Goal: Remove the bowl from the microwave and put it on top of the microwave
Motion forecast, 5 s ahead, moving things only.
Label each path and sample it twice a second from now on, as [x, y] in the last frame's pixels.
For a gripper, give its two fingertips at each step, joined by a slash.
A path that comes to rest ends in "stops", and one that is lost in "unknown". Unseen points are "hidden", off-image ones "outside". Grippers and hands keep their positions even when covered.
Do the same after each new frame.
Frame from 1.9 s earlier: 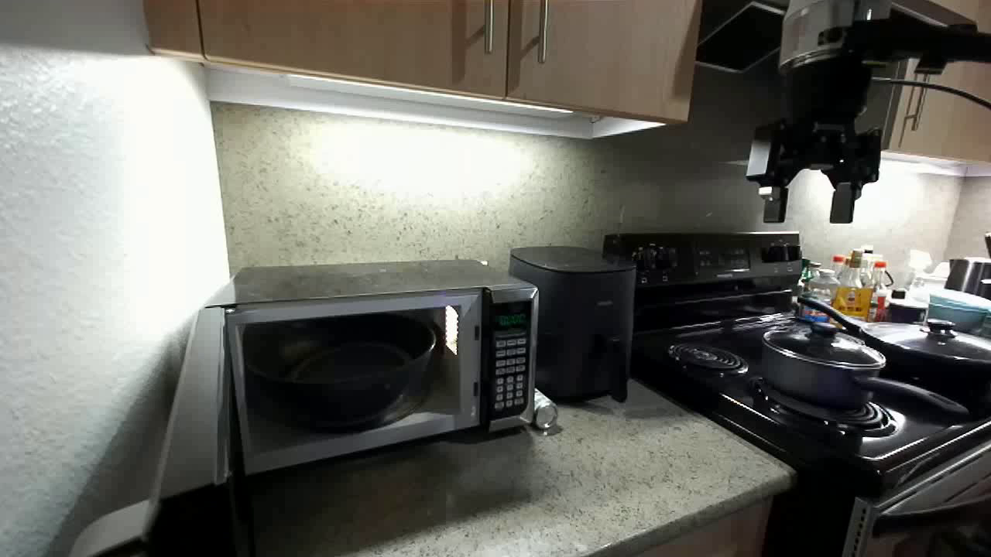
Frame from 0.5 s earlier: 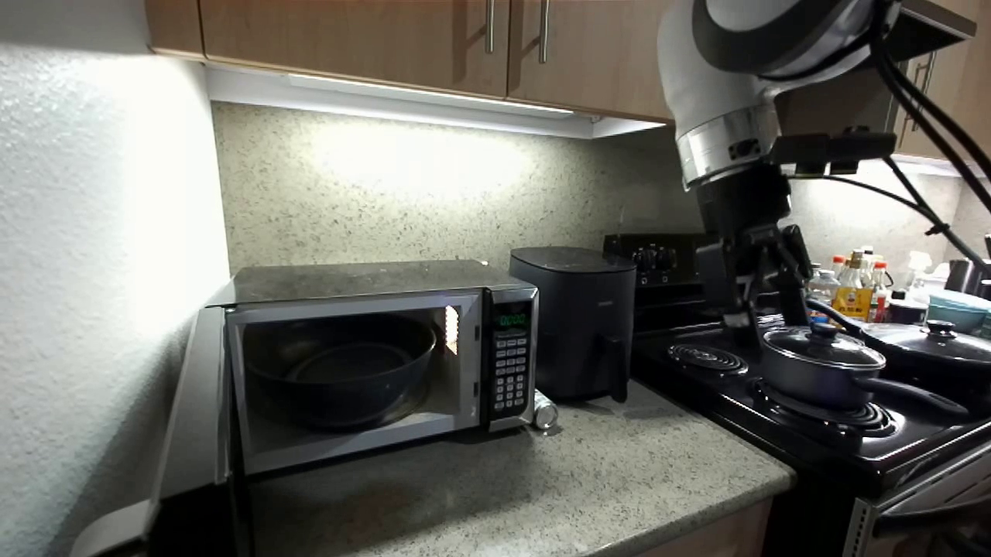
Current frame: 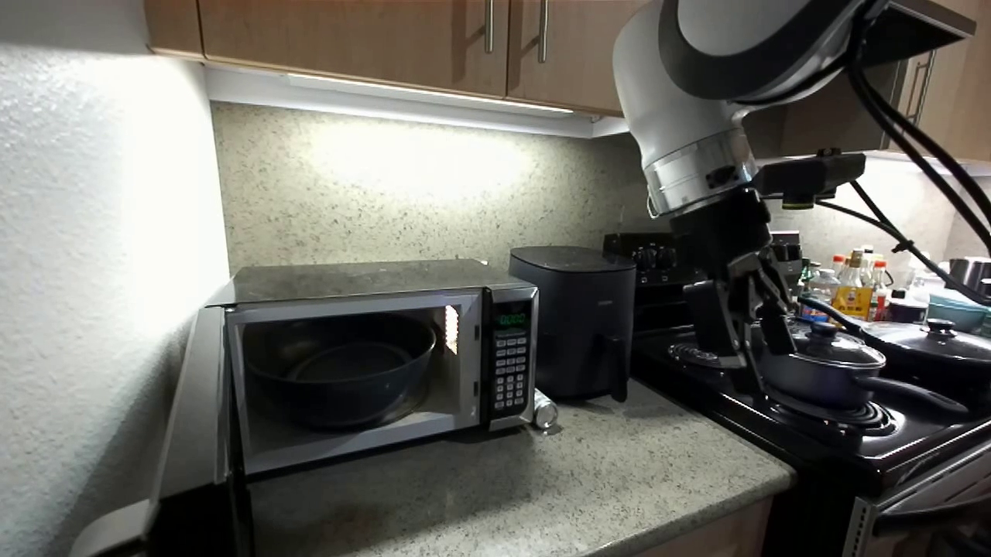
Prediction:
gripper: [785, 355]/[752, 391] [733, 402]/[683, 423] [612, 454]/[545, 460] [545, 457]/[469, 440] [457, 488]/[385, 450] [422, 462]/[363, 410] [392, 436]/[358, 379] [395, 414]/[365, 359] [407, 404]/[381, 352] [419, 438]/[398, 398] [408, 425]/[400, 411]

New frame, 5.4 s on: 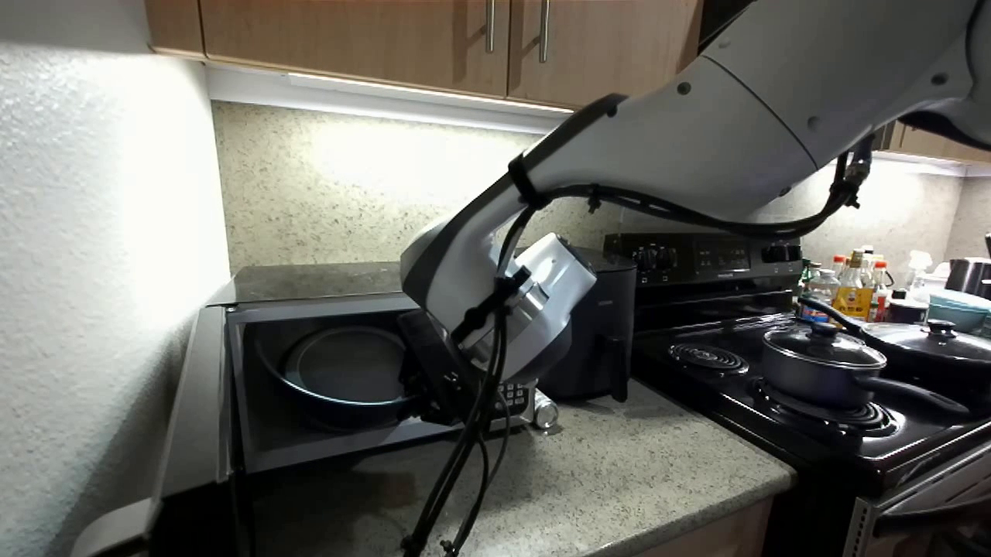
dark blue bowl: [347, 371] [353, 391] [359, 413] [355, 388] [362, 388] [384, 425] [406, 463] [401, 395] [403, 309] [408, 251] [408, 246]
gripper: [402, 416]/[400, 412] [444, 432]/[441, 428] [453, 442]/[449, 437] [438, 389]/[434, 384] [460, 424]/[455, 421] [511, 456]/[506, 452] [516, 472]/[510, 468] [524, 427]/[518, 423] [513, 348]/[508, 343] [494, 302]/[491, 297] [481, 313]/[478, 308]

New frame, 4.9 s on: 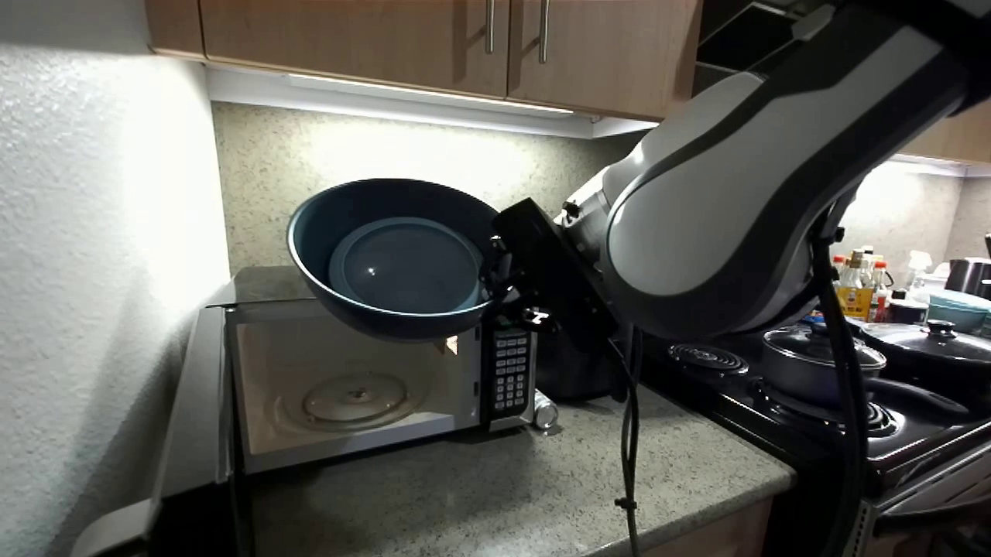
dark blue bowl: [401, 258] [427, 212] [439, 220] [446, 228] [443, 231] [437, 237] [434, 243] [427, 244] stops
gripper: [484, 319]/[481, 314] [486, 267]/[484, 263] [503, 252]/[502, 248] [494, 264]/[492, 260] [497, 263]/[495, 259] [488, 255]/[481, 236] [499, 252]/[486, 209] [459, 222]/[445, 164] [411, 216]/[393, 148] [373, 336]/[333, 262] [363, 365]/[316, 291]

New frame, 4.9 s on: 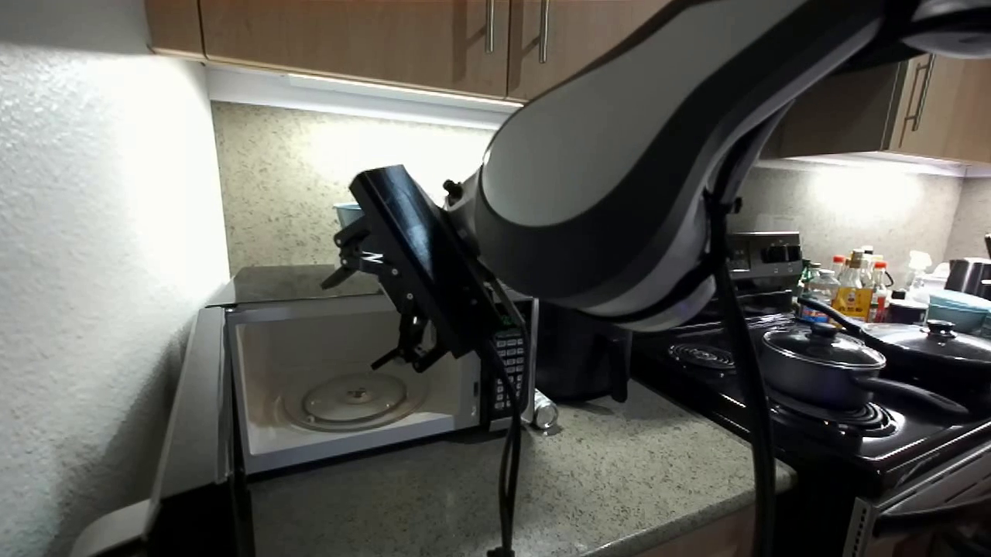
microwave door: [195, 452] [195, 452] [183, 457] [181, 458] [183, 457] [194, 454] [217, 449] stops
gripper: [375, 359]/[331, 288] [292, 415]/[235, 333] [274, 469]/[201, 387] [260, 470]/[173, 394] [186, 464]/[89, 368] [251, 464]/[168, 387] [379, 355]/[321, 303] [430, 299]/[385, 251] [387, 324]/[333, 271] [342, 364]/[273, 306] [298, 431]/[206, 368]

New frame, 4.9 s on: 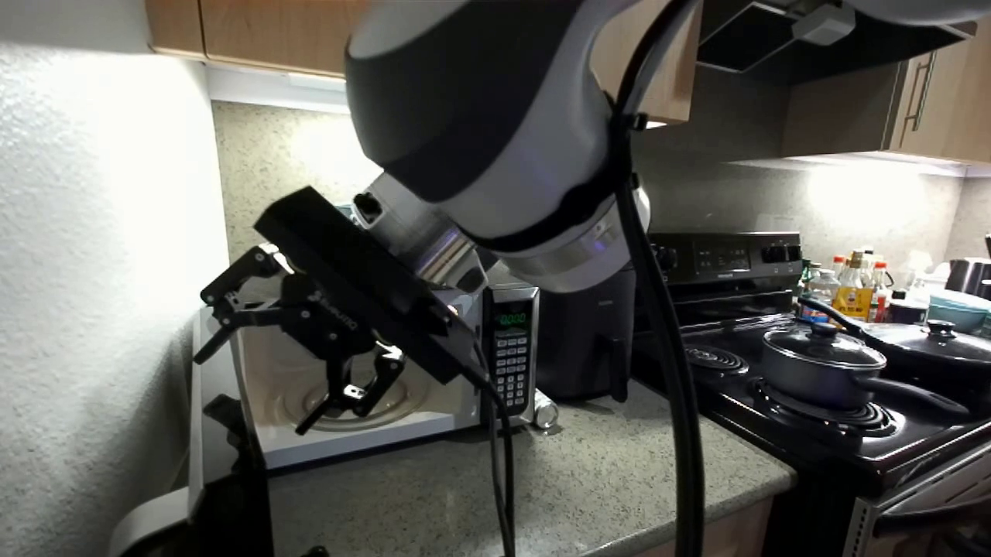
microwave door: [218, 449] [243, 447] [273, 446] [259, 447] [253, 447] [304, 443] [328, 440] [324, 440] [303, 443] [272, 446] [271, 446]
gripper: [299, 423]/[209, 360] [337, 431]/[251, 374] [346, 419]/[265, 365] [323, 426]/[237, 369] [295, 444]/[199, 383] [350, 433]/[266, 388] [355, 378]/[288, 329] [350, 298]/[303, 236] [238, 192]/[179, 103] [227, 193]/[165, 103] [298, 234]/[239, 170]

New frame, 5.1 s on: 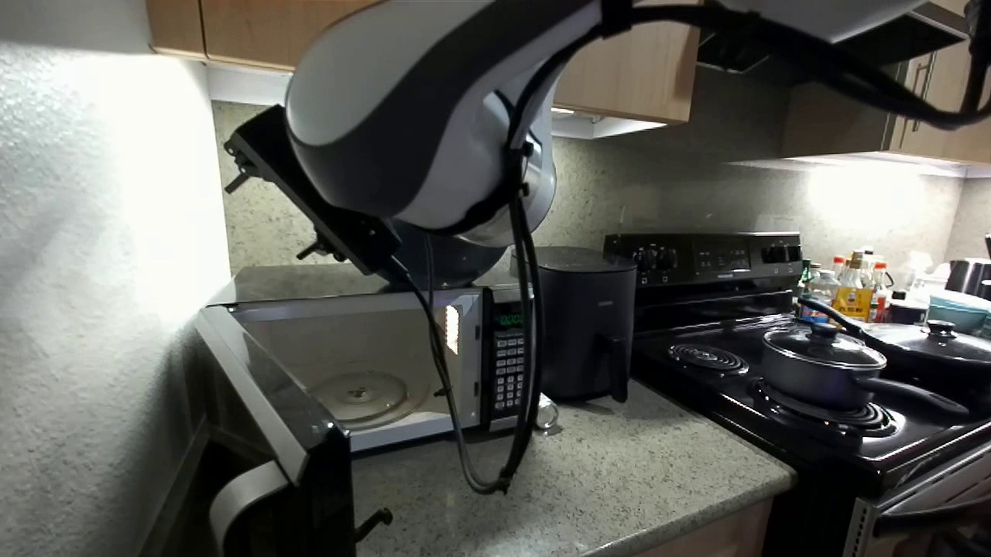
microwave door: [273, 446] [274, 446] [274, 446] [274, 446] [274, 446] [274, 446] [266, 447] [265, 447] [286, 446] [309, 442] [320, 441]
gripper: [299, 251]/[236, 191] [293, 325]/[211, 277] [279, 327]/[191, 276] [274, 333]/[182, 282] [327, 369]/[234, 334] [349, 378]/[254, 349] [351, 389]/[252, 366] [328, 393]/[220, 371] [348, 413]/[243, 398] [352, 389]/[260, 374] [348, 327]/[276, 300]

